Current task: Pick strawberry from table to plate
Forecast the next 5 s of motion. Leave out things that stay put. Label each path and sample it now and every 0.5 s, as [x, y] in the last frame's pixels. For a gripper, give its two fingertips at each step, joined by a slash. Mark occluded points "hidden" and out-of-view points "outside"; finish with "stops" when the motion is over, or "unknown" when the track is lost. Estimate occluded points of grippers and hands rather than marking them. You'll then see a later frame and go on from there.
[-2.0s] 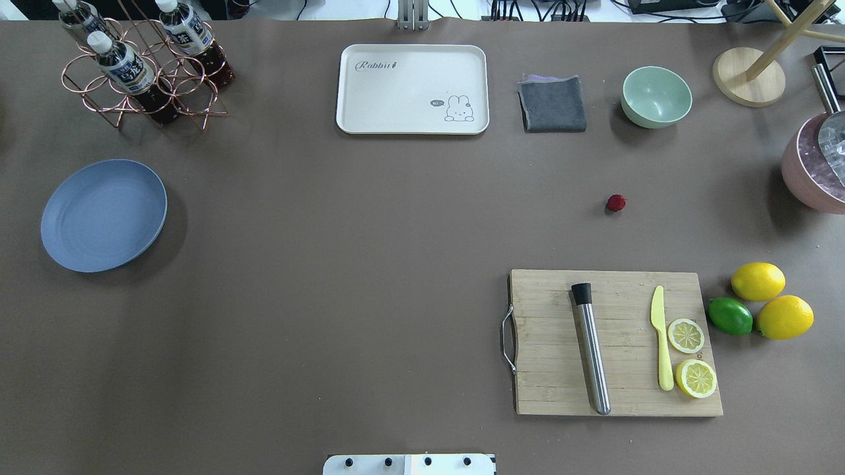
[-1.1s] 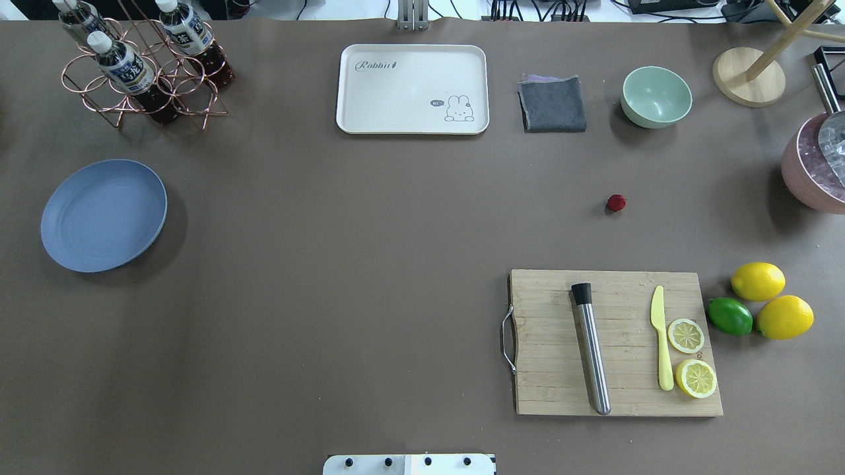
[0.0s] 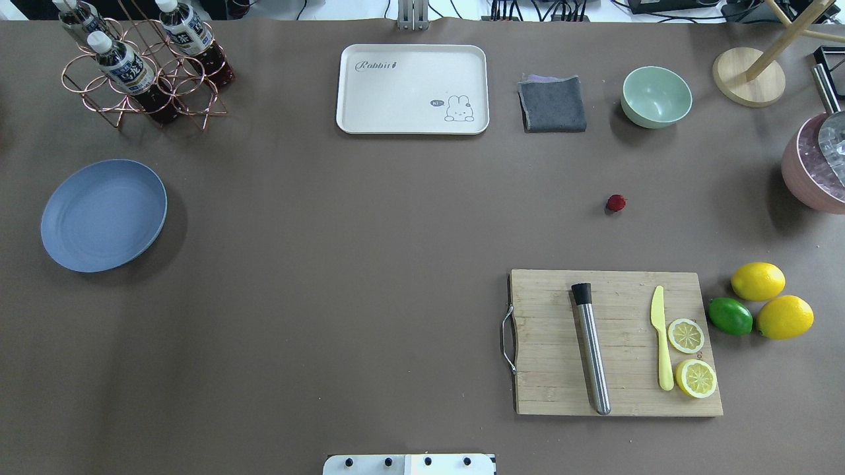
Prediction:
blue round plate: [104, 215] [104, 215] [104, 215] [104, 215] [104, 215] [104, 215] [104, 215] [109, 216] [120, 216] [170, 197] [261, 196]
robot's left gripper: outside outside outside outside outside/[36, 192] [19, 194]/[56, 200] [37, 202]/[62, 206] [49, 206]/[64, 209] [64, 202]/[65, 202] [105, 190]/[106, 190] [213, 194]/[214, 194]
robot's right gripper: outside outside outside [773, 171]/[824, 163] [735, 182]/[784, 172] [730, 182]/[778, 172] [723, 179]/[771, 168] stops

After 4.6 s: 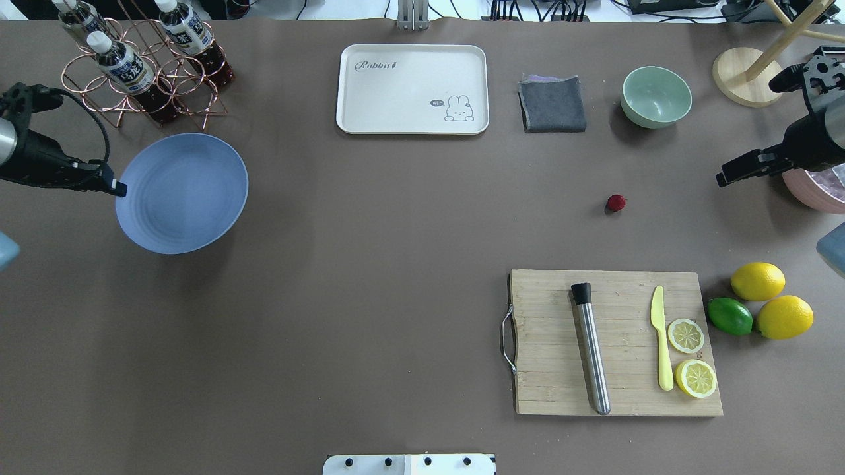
blue round plate: [182, 193] [288, 197] [373, 208] [403, 222] stops
robot's left gripper: [127, 191]/[128, 191] [241, 195]/[242, 195] [314, 211]/[315, 211] [345, 226]/[347, 226] [321, 215]/[351, 210] [212, 176]/[258, 175] [63, 155]/[107, 163] [4, 154]/[48, 163] outside/[43, 160] outside/[40, 158] outside/[25, 153]
robot's right gripper: [720, 181]/[767, 171] [721, 182]/[768, 173] [721, 182]/[769, 174] [721, 183]/[769, 175] [699, 180]/[746, 171] [643, 181]/[689, 172] [603, 181]/[649, 175] [602, 188]/[647, 182] [595, 200]/[637, 196] [602, 203]/[629, 201] [597, 198]/[613, 198]

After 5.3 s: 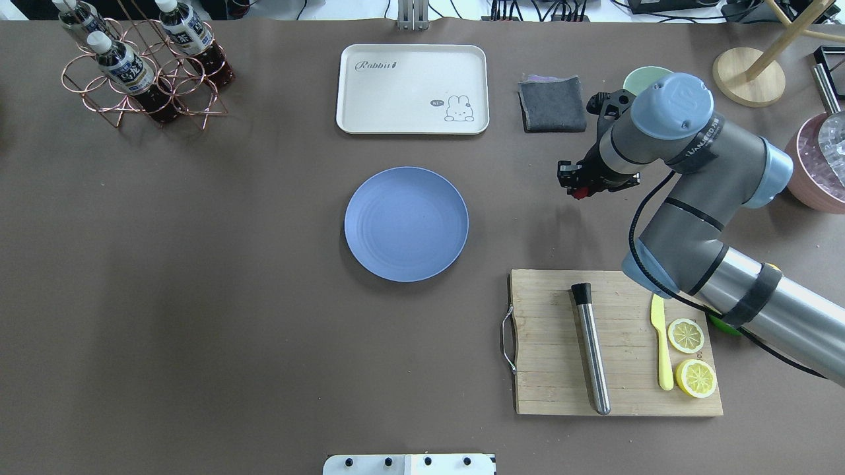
small red strawberry: [581, 191] [515, 203] [444, 217] [410, 219] hidden hidden [409, 226] stops
robot's right gripper: [573, 191]/[589, 192] [512, 199]/[528, 202] [429, 219]/[446, 222] [402, 218]/[419, 221] [402, 215]/[419, 218] [401, 220]/[417, 223] [400, 224]/[421, 227] [389, 200]/[436, 207] [454, 155]/[504, 158] [627, 128]/[681, 121] [819, 138]/outside

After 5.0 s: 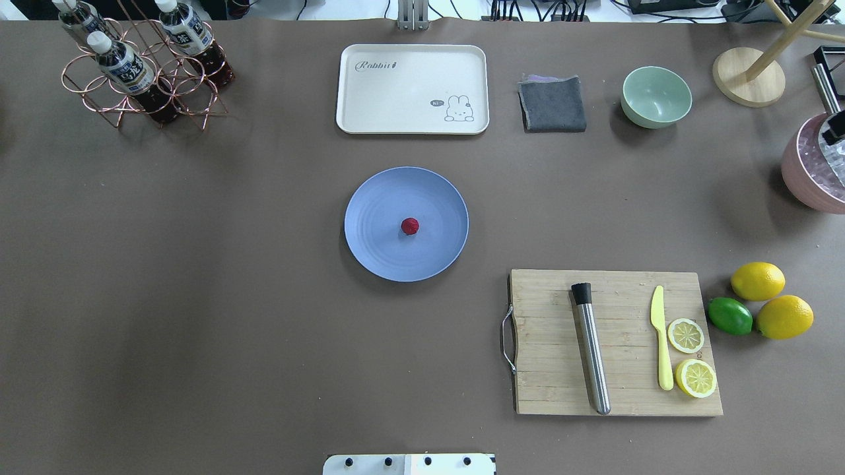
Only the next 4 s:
robot's right gripper: [830, 140]/outside outside outside outside outside stops

